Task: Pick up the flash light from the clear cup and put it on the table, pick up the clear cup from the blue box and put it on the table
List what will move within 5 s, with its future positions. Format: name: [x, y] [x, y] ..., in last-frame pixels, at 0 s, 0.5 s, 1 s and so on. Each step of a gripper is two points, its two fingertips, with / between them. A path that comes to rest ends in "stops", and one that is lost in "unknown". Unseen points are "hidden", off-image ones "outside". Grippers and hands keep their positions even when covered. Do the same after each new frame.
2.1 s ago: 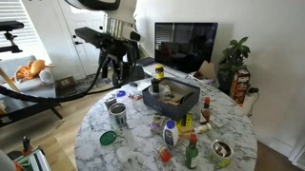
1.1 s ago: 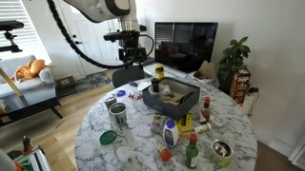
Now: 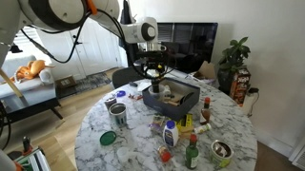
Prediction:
black and yellow flashlight: [156, 92] [156, 92] [156, 92] [154, 85] [153, 77] [152, 75] [151, 84] [147, 88] [138, 99] [133, 117] [132, 121]
clear plastic cup: [157, 95] [157, 95] [157, 95] [157, 94] [157, 93] [162, 92] [178, 93] [176, 92] stops
gripper: [161, 80]/[148, 79] [162, 84]/[149, 83] [161, 87]/[151, 86] [160, 88]/[153, 87] [158, 77]/[150, 76] [156, 63]/[147, 63] [155, 75]/[147, 74] [152, 77]/[143, 76] [143, 88]/[134, 87] [137, 109]/[128, 108] [138, 112]/[125, 109]

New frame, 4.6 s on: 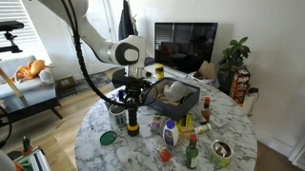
gripper: [136, 112]/[127, 111] [139, 111]/[124, 107] [139, 92]/[123, 89] [146, 63]/[133, 61] [147, 62]/[134, 60] [155, 71]/[143, 67] [170, 79]/[158, 76] [177, 84]/[166, 81] [180, 88]/[169, 85] [181, 92]/[170, 89] [180, 92]/[171, 89]

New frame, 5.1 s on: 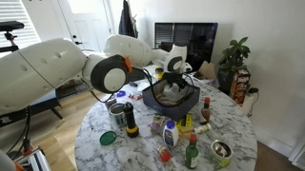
clear plastic cup: [174, 91] [173, 86] [169, 81] [165, 83] [156, 87] [146, 92] [135, 98] [134, 97] [133, 97] [137, 99] [140, 101]
gripper: [180, 92]/[172, 89] [180, 82]/[173, 80] [176, 77]/[169, 75] [171, 80]/[164, 77] [168, 85]/[160, 82] [162, 92]/[155, 88] [145, 99]/[138, 95] [145, 92]/[137, 88] [146, 93]/[139, 88] [150, 96]/[143, 91] [156, 99]/[144, 92]

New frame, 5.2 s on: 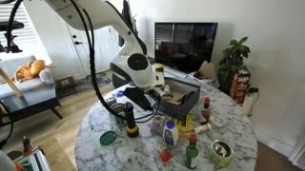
clear plastic cup: [140, 101] [141, 103] [142, 104] [142, 105] [143, 106] [145, 106] [145, 107] [143, 106] [141, 105] stops
gripper: [156, 100]/[144, 92] [153, 106]/[142, 99] [153, 110]/[142, 103] [145, 112]/[134, 103] [148, 109]/[137, 101] [152, 101]/[141, 94] [153, 102]/[147, 98] [149, 102]/[149, 102] [145, 101]/[143, 99] [141, 97]/[132, 91] [125, 98]/[118, 89]

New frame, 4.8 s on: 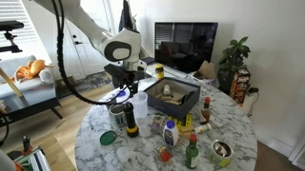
open silver and green can: [119, 114] [119, 114] [119, 114] [119, 114] [119, 114] [118, 115] [115, 109] [116, 90] [124, 76] [132, 82] [135, 89]
gripper: [132, 98]/[123, 90] [119, 98]/[115, 88] [113, 109]/[115, 97] [113, 113]/[117, 102] [115, 117]/[118, 109] [113, 116]/[114, 114] [110, 112]/[110, 111] [110, 89]/[110, 88] [126, 72]/[125, 71] [136, 83]/[135, 82] [141, 90]/[140, 90]

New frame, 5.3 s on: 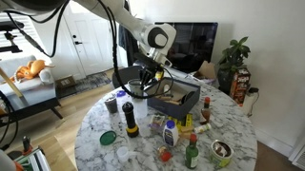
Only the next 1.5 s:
open silver and green can: [136, 90] [137, 96] [138, 101] [139, 105]
gripper: [142, 91]/[141, 90] [147, 90]/[140, 86] [153, 77]/[142, 71] [152, 70]/[140, 65]

